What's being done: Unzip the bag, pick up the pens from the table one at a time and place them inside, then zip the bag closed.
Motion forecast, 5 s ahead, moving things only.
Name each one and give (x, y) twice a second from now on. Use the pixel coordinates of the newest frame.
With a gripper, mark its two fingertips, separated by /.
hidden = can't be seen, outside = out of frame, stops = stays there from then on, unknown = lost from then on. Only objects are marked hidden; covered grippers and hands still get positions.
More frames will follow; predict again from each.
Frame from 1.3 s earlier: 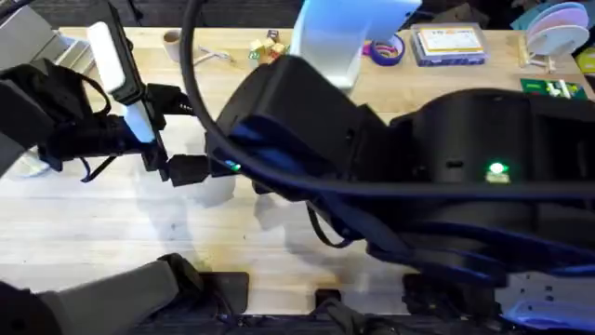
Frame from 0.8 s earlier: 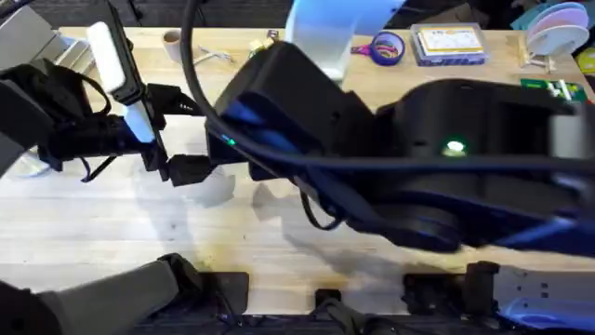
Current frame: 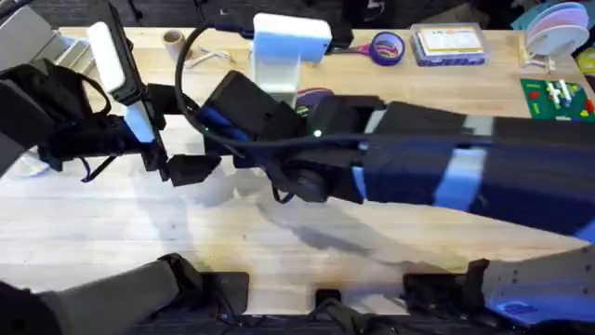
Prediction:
left gripper: (221, 159)/(207, 114) (221, 159)/(207, 114) (221, 159)/(207, 114) (221, 159)/(207, 114) (224, 159)/(211, 114) (239, 157)/(229, 113) (254, 155)/(247, 112) (262, 144)/(257, 118) (267, 134)/(263, 125) stops
right gripper: (242, 160)/(242, 145) (242, 154)/(242, 140) (248, 146)/(248, 137) (248, 143)/(248, 139) (248, 141)/(248, 137) (251, 138)/(251, 134) (254, 135)/(254, 131) (255, 134)/(255, 130) (260, 131)/(260, 127) (288, 115)/(288, 112) (330, 97)/(328, 93)

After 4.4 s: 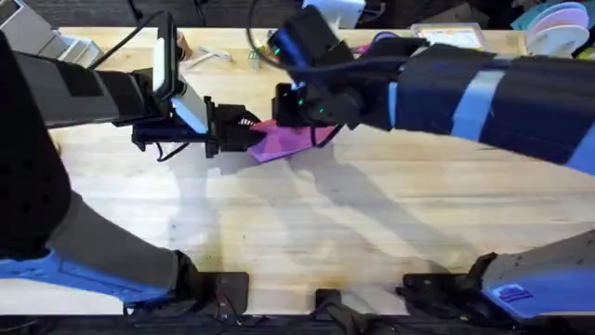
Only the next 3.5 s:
left gripper: (267, 134)/(263, 125) (267, 133)/(263, 125) (268, 133)/(264, 124) (270, 133)/(266, 124) (271, 138)/(266, 122) (271, 146)/(266, 116) (269, 151)/(262, 110) (249, 132)/(224, 79)
right gripper: (280, 119)/(280, 115) (322, 101)/(320, 97) (345, 96)/(343, 93) (346, 103)/(343, 99) (350, 95)/(346, 91) (359, 77)/(354, 71) (356, 73)/(354, 63) (381, 74)/(379, 63)

